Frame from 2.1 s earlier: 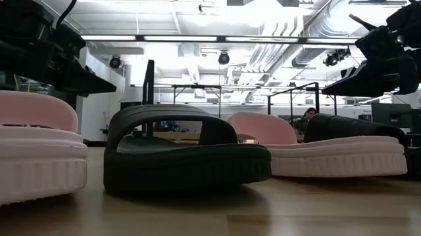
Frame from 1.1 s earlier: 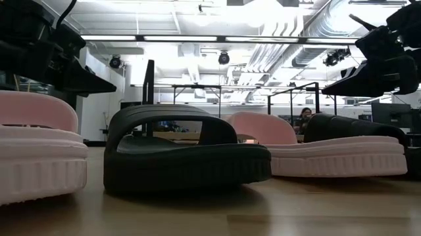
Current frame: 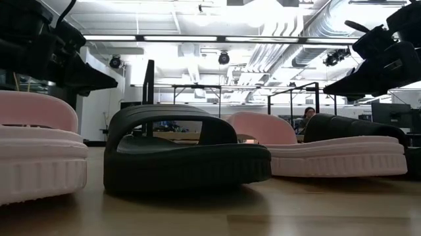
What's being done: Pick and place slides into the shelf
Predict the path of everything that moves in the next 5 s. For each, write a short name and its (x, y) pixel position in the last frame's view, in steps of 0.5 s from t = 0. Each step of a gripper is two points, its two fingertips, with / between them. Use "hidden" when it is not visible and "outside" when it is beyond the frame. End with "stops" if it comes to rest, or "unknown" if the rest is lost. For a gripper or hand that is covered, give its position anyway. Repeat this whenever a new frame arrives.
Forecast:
robot's left gripper: (116, 83)/(115, 81) (121, 67)/(119, 65) (123, 46)/(122, 43) (123, 43)/(121, 40) (123, 49)/(122, 46) (123, 49)/(122, 46) (129, 5)/(128, 1) outside outside outside outside
robot's right gripper: (324, 91)/(323, 92) (324, 91)/(323, 92) (318, 73)/(318, 73) (319, 74)/(318, 75) (320, 79)/(319, 79) (318, 68)/(317, 69) (315, 30)/(315, 30) outside outside outside outside

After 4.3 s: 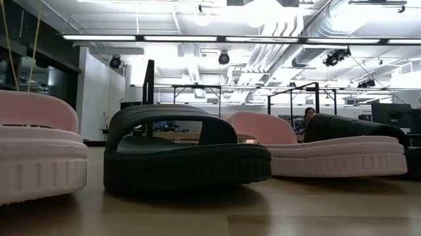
robot's right gripper: outside outside outside outside outside outside outside (284, 15)/(284, 15) (277, 48)/(277, 48) (280, 53)/(280, 51) (273, 68)/(273, 66)

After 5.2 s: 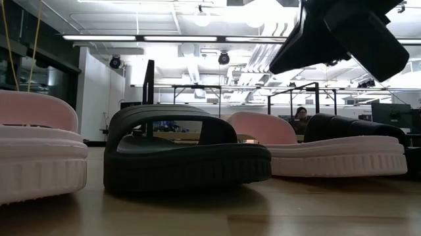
pink slide sandal: (314, 148) (314, 148) (314, 148) (314, 148) (314, 148) (314, 148) (314, 148) (314, 148) (310, 146) (305, 143) (301, 140)
robot's right gripper: (273, 71)/(273, 70) (269, 104)/(268, 103) (275, 126)/(274, 125) (276, 125)/(274, 122) (272, 124)/(262, 110) (259, 123)/(252, 108) (255, 128)/(249, 113) (254, 128)/(249, 113) (251, 132)/(248, 118) (249, 130)/(248, 124) (246, 124)/(246, 124)

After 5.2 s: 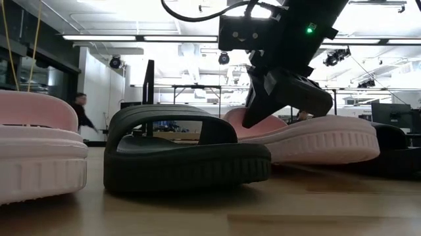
pink slide sandal: (299, 139) (290, 121) (282, 88) (284, 60) (275, 54) (270, 62) (260, 65) (243, 68) (228, 73) (216, 80) (203, 92)
robot's right gripper: (246, 124)/(246, 123) (246, 111)/(246, 111) (249, 88)/(249, 88) (254, 64)/(254, 64) (252, 55)/(252, 55) (252, 63)/(252, 63) (242, 66)/(242, 66) (232, 66)/(232, 66) (217, 69)/(217, 69) (209, 72)/(209, 72) (195, 83)/(195, 83)

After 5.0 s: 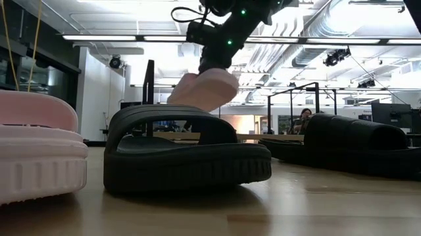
pink slide sandal: (203, 92) (193, 92) (189, 94) (186, 97) (182, 99) (177, 107) (171, 116) (169, 120) (167, 120) (162, 117) (158, 113)
robot's right gripper: (196, 83)/(196, 83) (189, 83)/(189, 83) (181, 86)/(181, 86) (183, 92)/(183, 92) (180, 88)/(180, 88) (175, 95)/(175, 95) (169, 104)/(169, 104) (169, 109)/(169, 109) (164, 107)/(164, 107) (162, 106)/(162, 106) (155, 105)/(159, 101)

